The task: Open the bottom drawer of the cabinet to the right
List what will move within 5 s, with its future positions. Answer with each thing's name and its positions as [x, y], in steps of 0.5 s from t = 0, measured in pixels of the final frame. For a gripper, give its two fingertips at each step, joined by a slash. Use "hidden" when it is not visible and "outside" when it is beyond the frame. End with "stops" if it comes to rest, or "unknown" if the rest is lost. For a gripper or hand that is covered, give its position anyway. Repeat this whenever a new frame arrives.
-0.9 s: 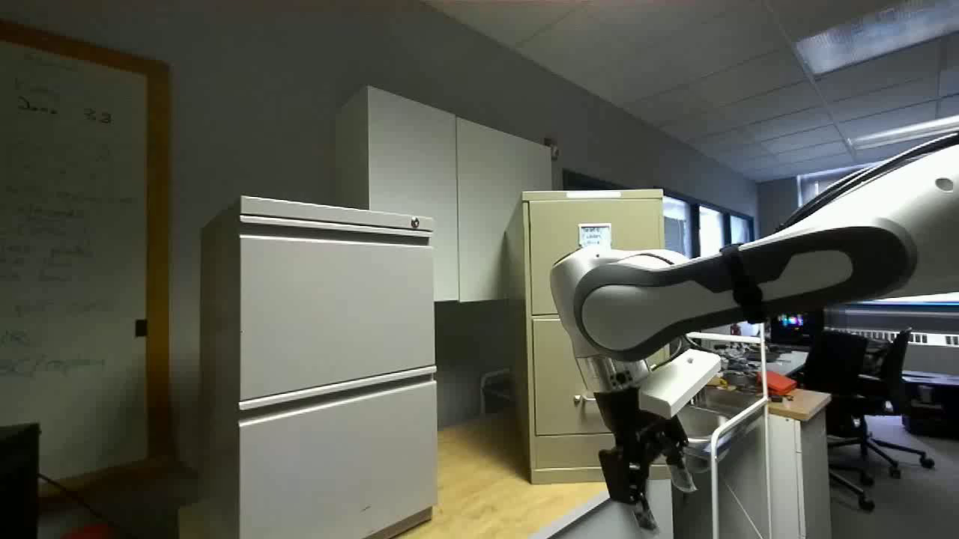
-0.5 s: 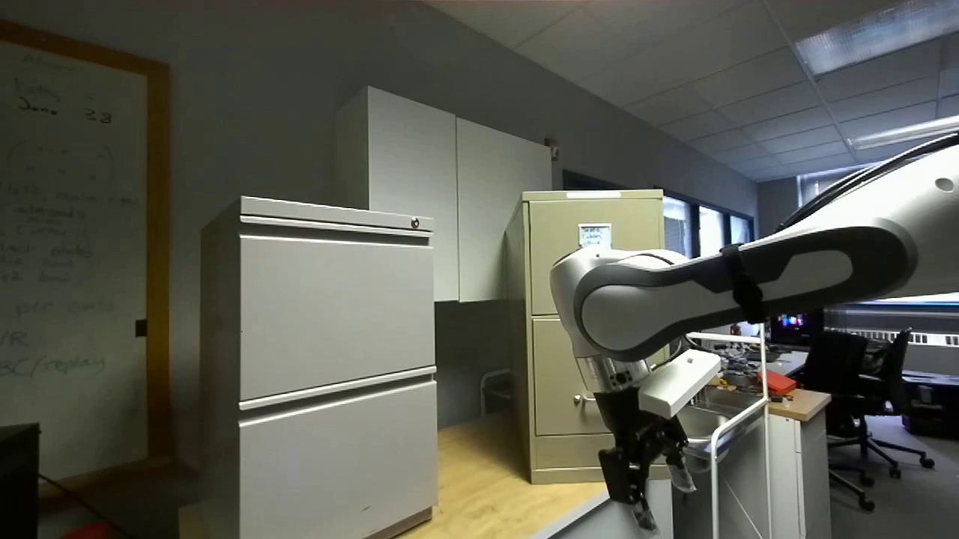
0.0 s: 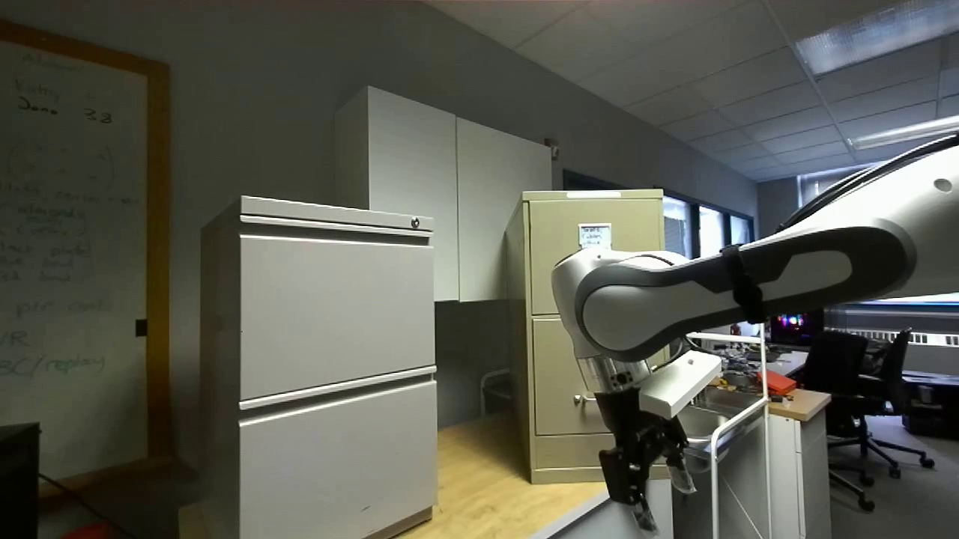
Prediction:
gripper: [683, 482]/[651, 518] [665, 457]/[627, 475] [667, 412]/[629, 414] [634, 380]/[601, 367] [619, 391]/[591, 368] [629, 400]/[604, 373] [620, 421]/[596, 393] [613, 412]/[603, 399] [614, 408]/[609, 402] stops

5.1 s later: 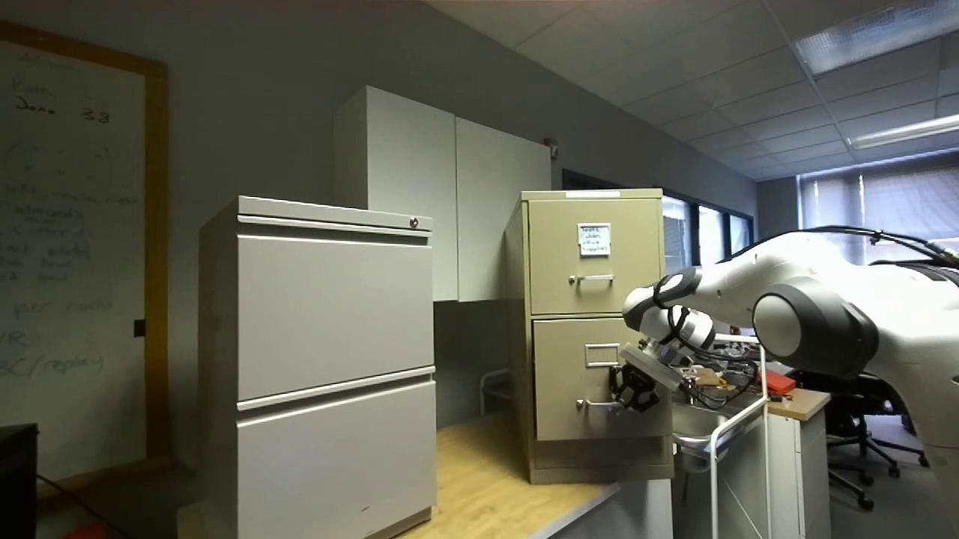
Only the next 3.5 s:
beige filing cabinet drawer: [602, 379] [611, 386] [623, 398] [636, 410] [648, 421] stops
gripper: [622, 413]/[616, 409] [634, 423]/[627, 419] [650, 438]/[642, 433] [673, 461]/[665, 455] [710, 488]/[680, 473] [734, 483]/[681, 470] [737, 469]/[685, 463] [727, 382]/[677, 374]

